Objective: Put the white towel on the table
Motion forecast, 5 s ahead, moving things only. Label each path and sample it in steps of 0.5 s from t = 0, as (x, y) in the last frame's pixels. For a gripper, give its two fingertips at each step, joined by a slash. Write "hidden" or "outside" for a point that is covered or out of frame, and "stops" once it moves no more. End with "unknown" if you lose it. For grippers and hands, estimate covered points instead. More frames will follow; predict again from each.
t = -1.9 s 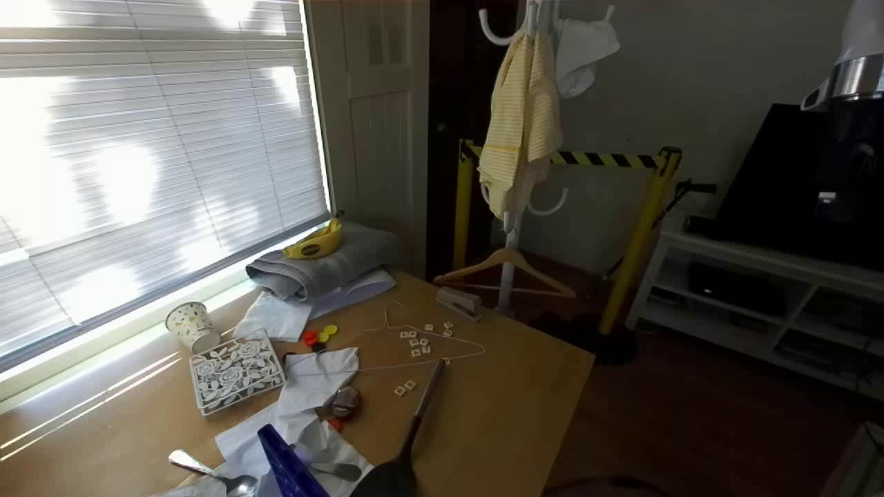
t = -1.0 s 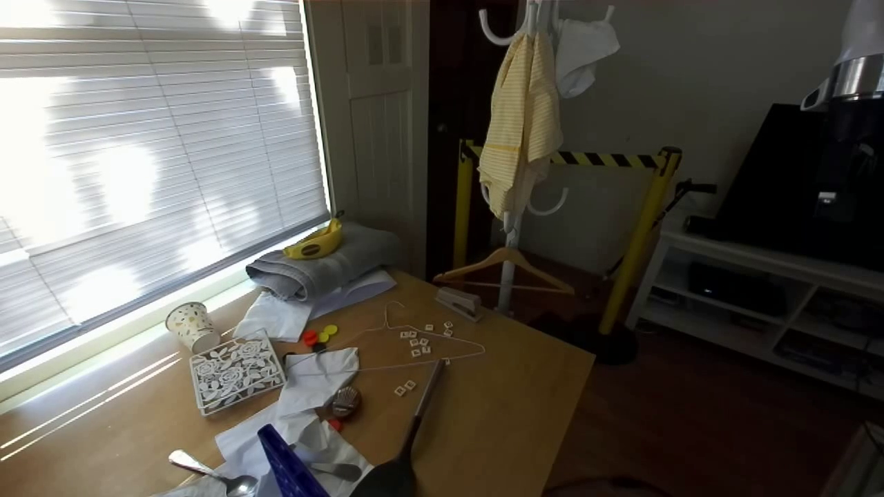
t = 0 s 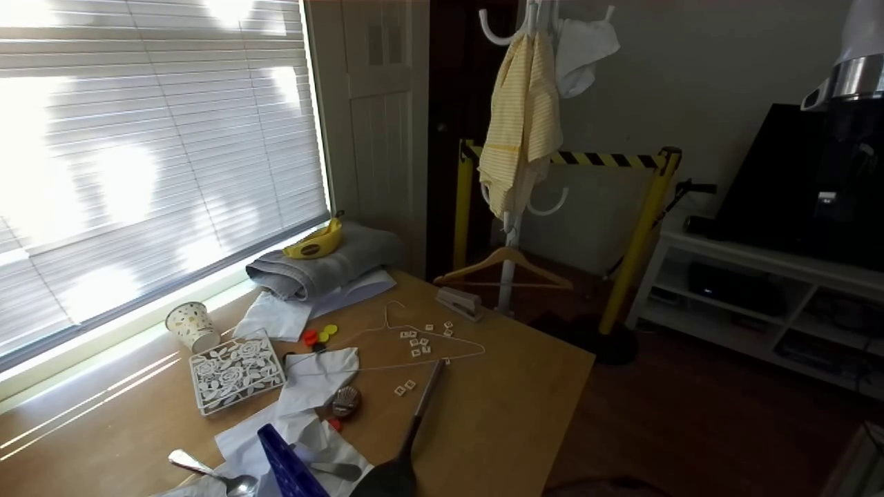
gripper: (840, 221)/(822, 220) (840, 221)/(822, 220) (840, 221)/(822, 220) (830, 216)/(810, 214) (793, 148)/(766, 138) (781, 120)/(754, 104) (779, 120)/(752, 105) (714, 97)/(689, 74) (627, 65)/(608, 36) (645, 36)/(630, 7) (656, 33)/(644, 8)

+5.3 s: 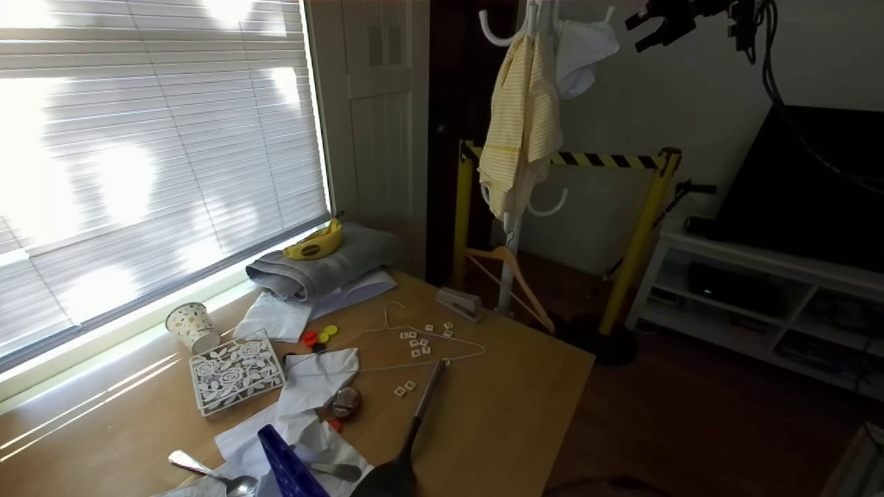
white towel: (581, 52) (581, 52) (582, 50) (583, 49) (595, 72) (633, 143) (615, 183) (597, 233) (588, 358) (581, 349) (545, 376)
gripper: (636, 50)/(627, 30) (615, 48)/(609, 34) (607, 39)/(605, 35) (609, 24)/(609, 23) (613, 32)/(614, 30) (669, 28)/(671, 25) (669, 30)/(671, 27) (634, 129)/(636, 127) (629, 257)/(632, 256) (611, 276)/(613, 276) (537, 286)/(538, 287)

